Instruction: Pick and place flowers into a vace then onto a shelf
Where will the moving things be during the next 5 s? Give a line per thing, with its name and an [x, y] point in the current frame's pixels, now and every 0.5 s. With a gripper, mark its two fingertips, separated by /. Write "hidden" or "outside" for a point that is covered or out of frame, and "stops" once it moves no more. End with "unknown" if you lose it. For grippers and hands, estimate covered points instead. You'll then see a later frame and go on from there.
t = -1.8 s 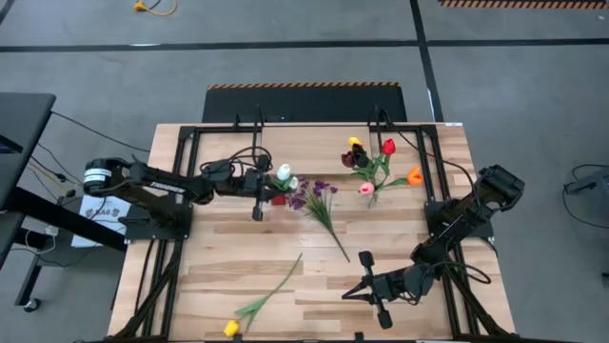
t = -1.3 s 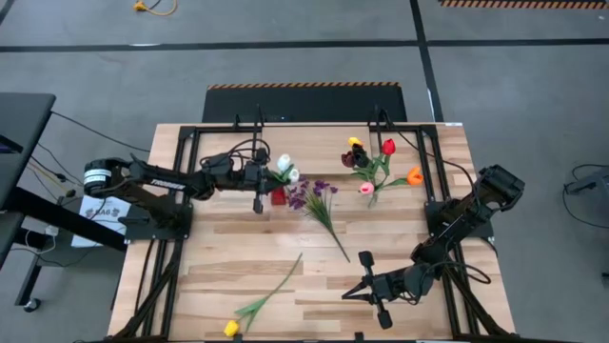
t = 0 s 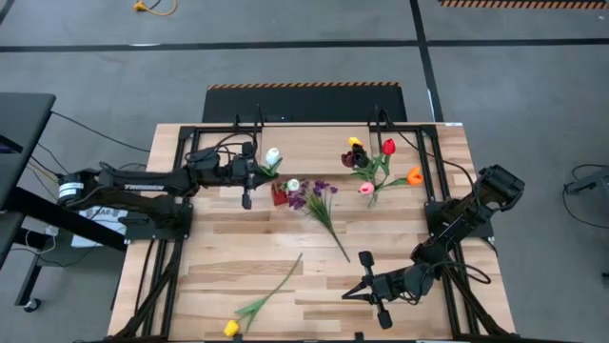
white tulip: [271, 168] [270, 166] [269, 164] [264, 162] [260, 160] [258, 159] [257, 158] [258, 157] [264, 158] [266, 162] [265, 167]
robot's left gripper: [278, 175]/[278, 175] [277, 172]/[277, 172] [277, 169]/[277, 169] [277, 169]/[277, 169] [265, 164]/[265, 164] [267, 164]/[267, 164] [264, 161]/[264, 161] [265, 162]/[265, 162] [272, 164]/[272, 164] [272, 161]/[273, 168] [272, 168]/[273, 181]

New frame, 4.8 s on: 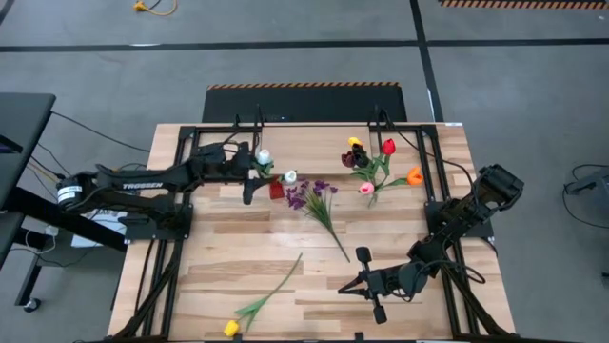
robot's left gripper: [274, 166]/[275, 178] [263, 167]/[265, 180] [242, 174]/[242, 188] [236, 211]/[229, 225] [228, 228]/[220, 243] [223, 235]/[213, 251] [220, 238]/[210, 254] [225, 242]/[215, 257] [225, 241]/[215, 257] [225, 241]/[215, 257] [240, 246]/[232, 261]
robot's right gripper: [338, 292]/[338, 292] [338, 292]/[338, 292] [337, 289]/[337, 289] [314, 300]/[314, 300] [308, 302]/[308, 302] [296, 299]/[296, 299] [293, 300]/[293, 300] [312, 314]/[312, 314] [321, 305]/[321, 305] [318, 294]/[318, 294] [315, 294]/[315, 294]

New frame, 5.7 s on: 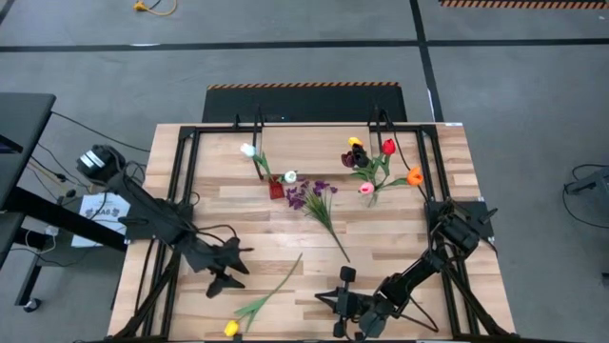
yellow tulip: [259, 303] [259, 303] [259, 303] [259, 303] [259, 303] [260, 304] [258, 297] [251, 281] [249, 276] [251, 279] [253, 283]
robot's left gripper: [249, 275]/[245, 287] [253, 289]/[253, 304] [255, 316]/[254, 332] [249, 304]/[250, 320] [243, 302]/[245, 316] [243, 306]/[243, 307] [239, 299]/[239, 300] [232, 276]/[232, 276] [226, 274]/[226, 274] [235, 273]/[235, 273] [238, 276]/[238, 276]
robot's right gripper: [315, 296]/[315, 296] [318, 300]/[318, 300] [319, 300]/[319, 300] [319, 301]/[319, 301] [319, 301]/[319, 301] [319, 301]/[319, 301] [319, 303]/[319, 303] [316, 311]/[316, 311] [316, 337]/[316, 337] [302, 338]/[302, 338] [288, 322]/[288, 322]

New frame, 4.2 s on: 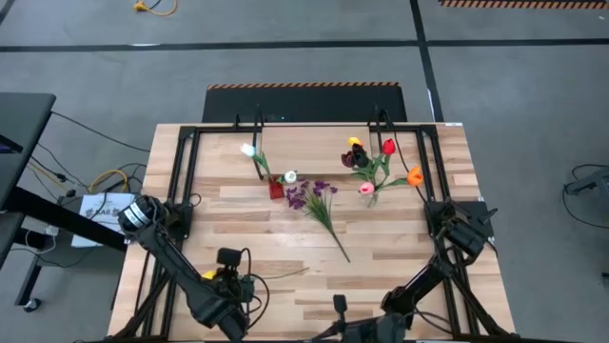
yellow tulip: [249, 277] [252, 281] [254, 284] [257, 287] [261, 290] [263, 291] [263, 289] [264, 289] [264, 290] [265, 290] [264, 308]
robot's left gripper: [229, 273]/[229, 273] [237, 274]/[237, 274] [239, 275]/[239, 275] [240, 278]/[240, 278] [246, 282]/[246, 282] [246, 282]/[246, 282] [246, 284]/[246, 284] [246, 295]/[245, 299] [230, 292]/[227, 304] [235, 279]/[233, 293] [233, 264]/[235, 280]
robot's right gripper: [311, 341]/[311, 341] [298, 336]/[298, 336] [284, 316]/[284, 316] [286, 317]/[286, 317] [282, 307]/[282, 304] [278, 304]/[279, 290] [280, 291]/[281, 283] [282, 288]/[282, 288] [283, 289]/[283, 289] [284, 289]/[284, 289] [282, 313]/[282, 313]

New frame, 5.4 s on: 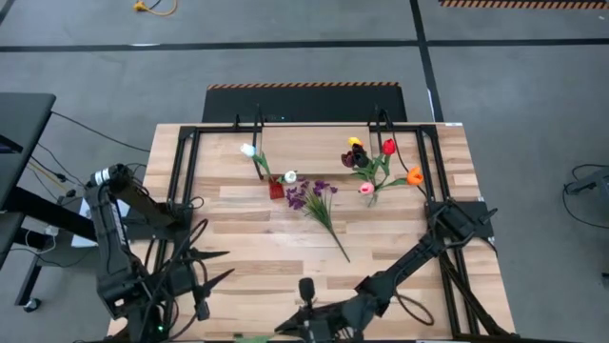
yellow tulip: [263, 340] [276, 323] [273, 321] [281, 328] [276, 321] [267, 310] [261, 301] [260, 299] [252, 295] [236, 268] [232, 221]
robot's left gripper: [230, 252]/[235, 267] [235, 258]/[240, 271] [249, 325]/[245, 341] [262, 297]/[259, 312] [269, 299]/[264, 314] [269, 298]/[264, 314] [271, 294]/[266, 309] [269, 299]/[269, 300] [267, 297]/[267, 298] [249, 273]/[249, 273] [240, 198]/[240, 199]
robot's right gripper: [276, 334]/[276, 334] [286, 312]/[286, 312] [284, 314]/[284, 314] [292, 322]/[292, 322] [278, 303]/[278, 303] [275, 300]/[275, 300] [275, 299]/[275, 299] [274, 300]/[275, 299] [273, 308]/[273, 291] [274, 300]/[279, 276] [275, 301]/[280, 278]

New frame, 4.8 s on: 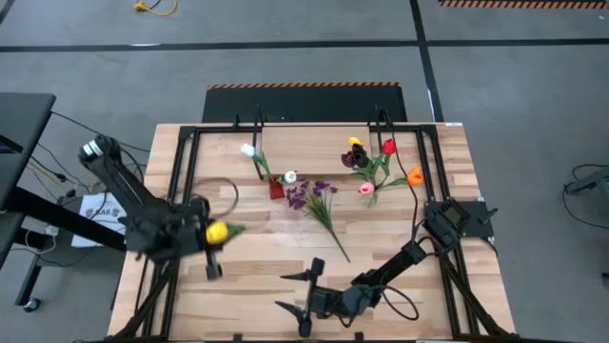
yellow tulip: [229, 232] [237, 205] [245, 178] [249, 167] [253, 165] [253, 165] [254, 173] [255, 181] [254, 183] stops
robot's left gripper: [245, 227]/[245, 228] [250, 184]/[250, 184] [257, 174]/[257, 174] [260, 167]/[260, 167] [260, 166]/[260, 166] [260, 164]/[261, 166] [260, 168]/[263, 175] [256, 172]/[261, 185] [253, 176]/[258, 189] [244, 175]/[249, 189] [232, 175]/[237, 189]

